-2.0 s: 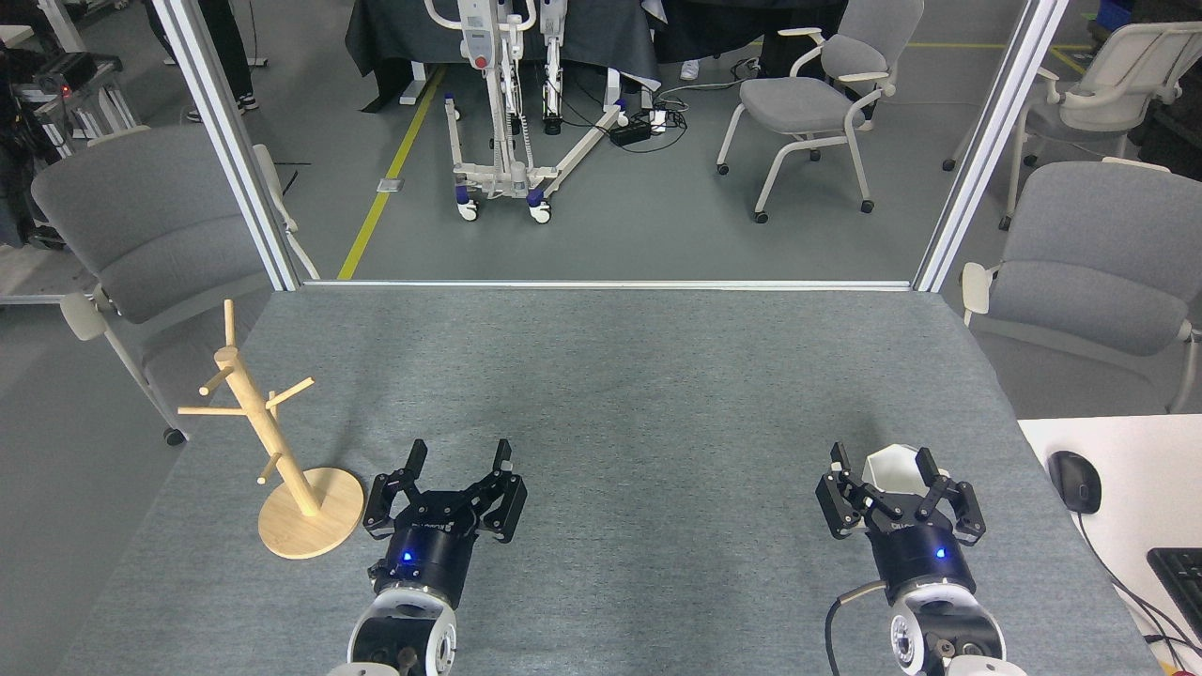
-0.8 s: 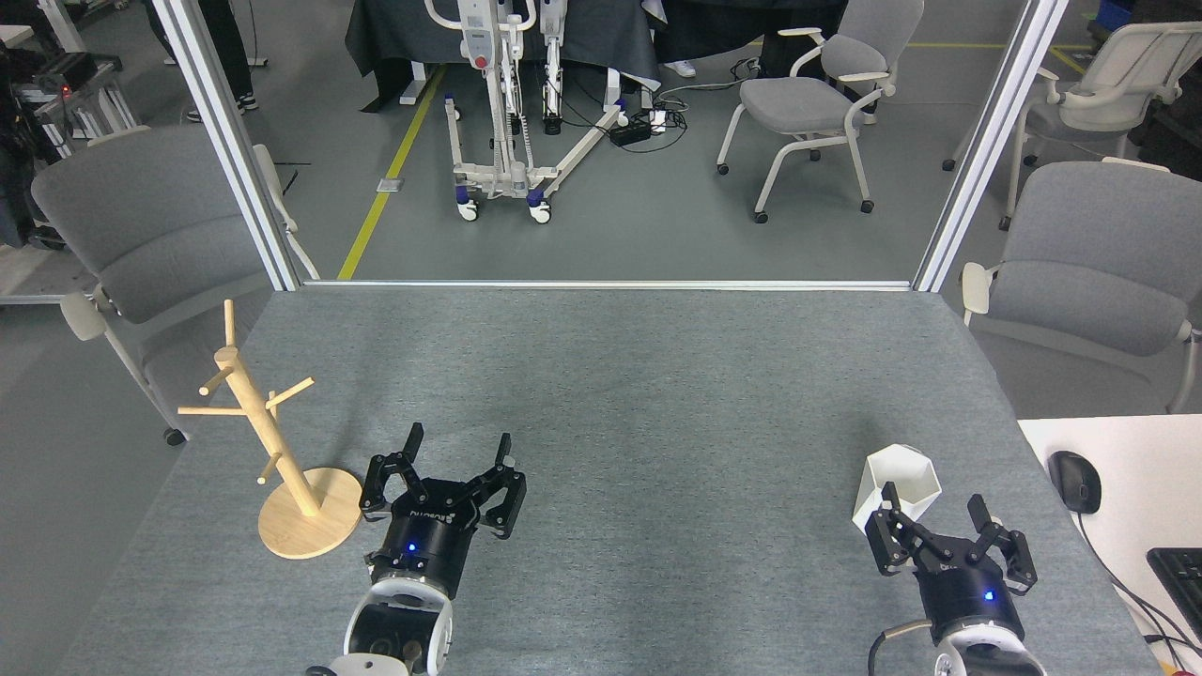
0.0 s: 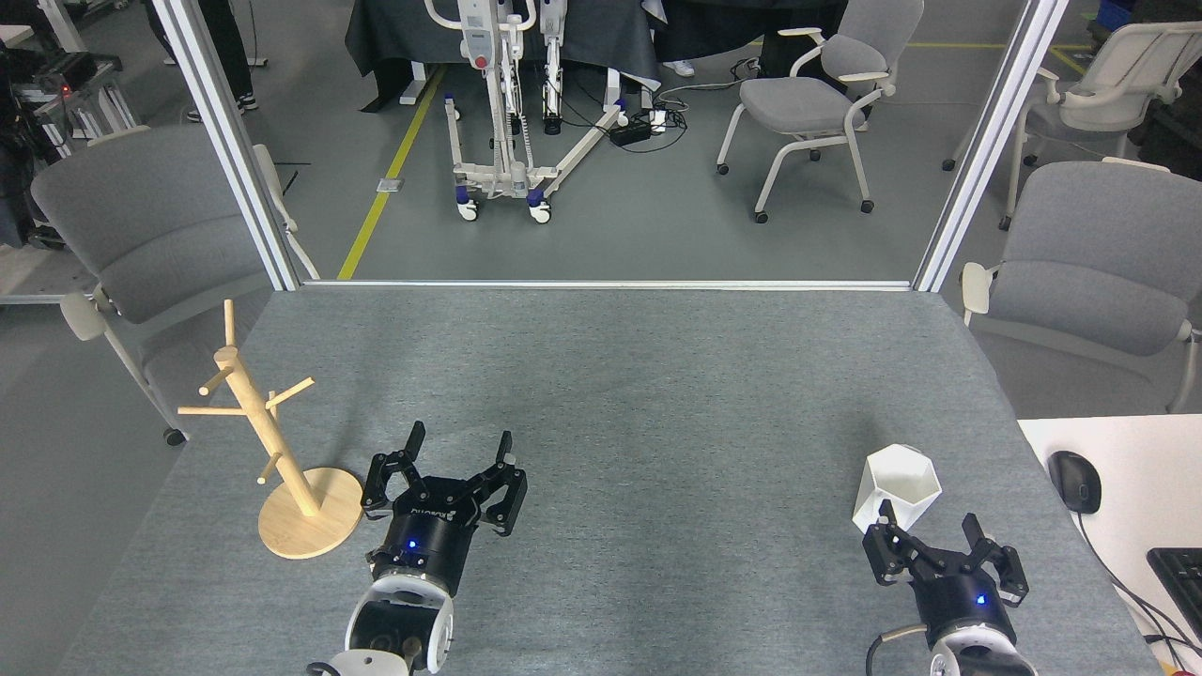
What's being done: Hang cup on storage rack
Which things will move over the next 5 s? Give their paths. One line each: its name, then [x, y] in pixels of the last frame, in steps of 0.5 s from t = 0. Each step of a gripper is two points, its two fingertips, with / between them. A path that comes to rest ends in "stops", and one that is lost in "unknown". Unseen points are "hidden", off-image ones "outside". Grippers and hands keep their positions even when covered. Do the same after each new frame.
robot's right gripper: [968, 520]/[891, 509] [946, 506]/[871, 497] [942, 500]/[868, 490] [940, 495]/[866, 485] [945, 497]/[872, 487] [956, 496]/[882, 487] [951, 489]/[877, 480] [949, 487]/[876, 480] [940, 479]/[867, 473] [929, 471]/[858, 465] [924, 468]/[856, 462]

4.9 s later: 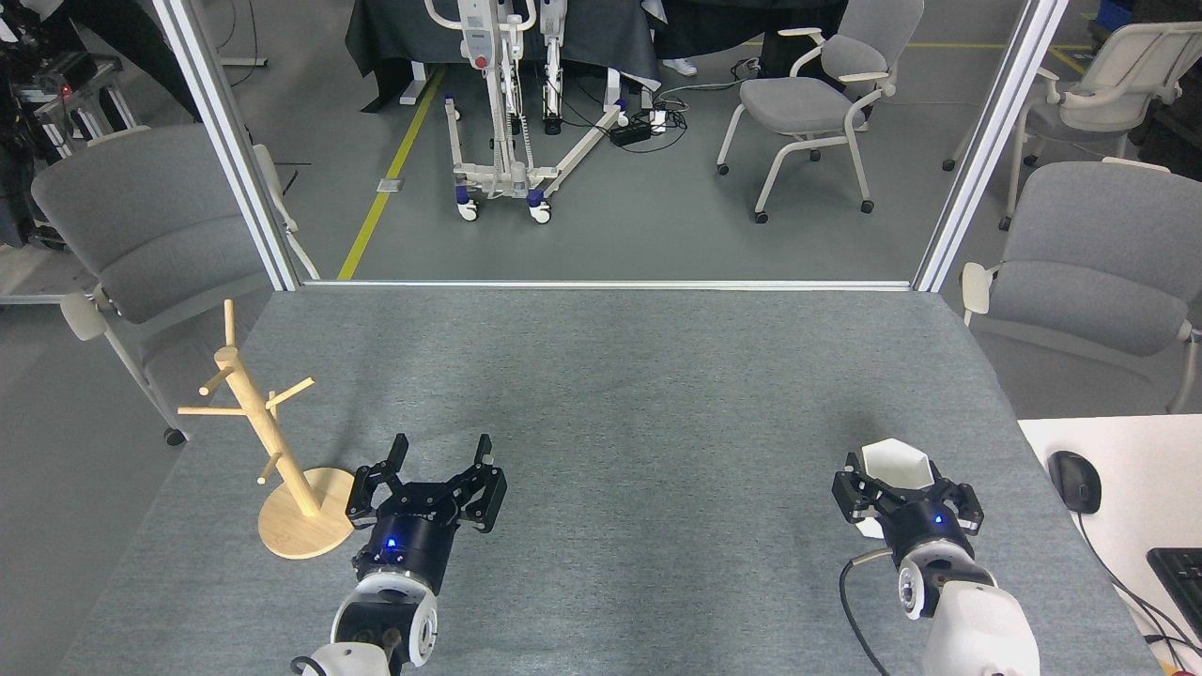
white hexagonal cup: [892, 486] [887, 484] [898, 451] [907, 384] [834, 373] [770, 389] [725, 416] [698, 433] [697, 439] [697, 441] [606, 469]
robot's left gripper: [410, 435]/[486, 435] [410, 437]/[486, 438] [410, 431]/[486, 433] [428, 430]/[503, 439] [568, 447]/[641, 488] [664, 424]/[735, 480] [692, 422]/[756, 481] [718, 432]/[727, 439] [722, 440]/[722, 440] [719, 448]/[719, 448] [639, 465]/[639, 465]
robot's right gripper: [927, 468]/[857, 462] [899, 461]/[870, 460] [901, 443]/[878, 441] [934, 346]/[910, 345] [865, 327]/[846, 325] [777, 372]/[760, 369] [738, 395]/[722, 393] [702, 415]/[689, 413] [738, 434]/[652, 421] [727, 386]/[635, 382] [798, 335]/[704, 323]

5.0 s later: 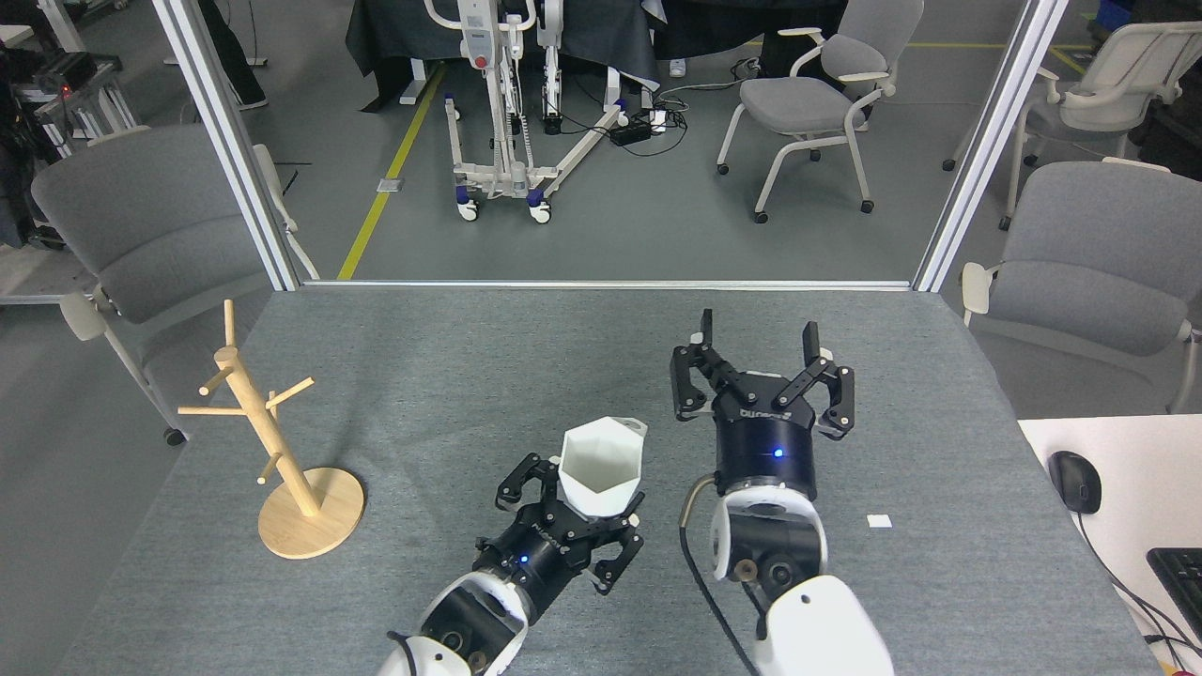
white hexagonal cup: [599, 471] [385, 581] [172, 581] [63, 493] [113, 450] [157, 438] [186, 444] [208, 454] [216, 464] stops
robot's left gripper: [626, 468]/[626, 468] [410, 567]/[410, 567] [168, 570]/[168, 570] [73, 481]/[73, 481] [124, 441]/[124, 441] [165, 431]/[165, 431] [194, 438]/[194, 438] [163, 445]/[251, 464] [172, 464]/[259, 482] [199, 496]/[282, 512] [380, 488]/[456, 499]
robot's right gripper: [810, 332]/[717, 319] [955, 396]/[874, 390] [979, 481]/[896, 481] [969, 473]/[886, 473] [966, 456]/[884, 456] [959, 446]/[878, 445] [958, 439]/[878, 438] [957, 433]/[878, 432] [951, 434]/[873, 433] [903, 445]/[823, 447] [892, 456]/[812, 455]

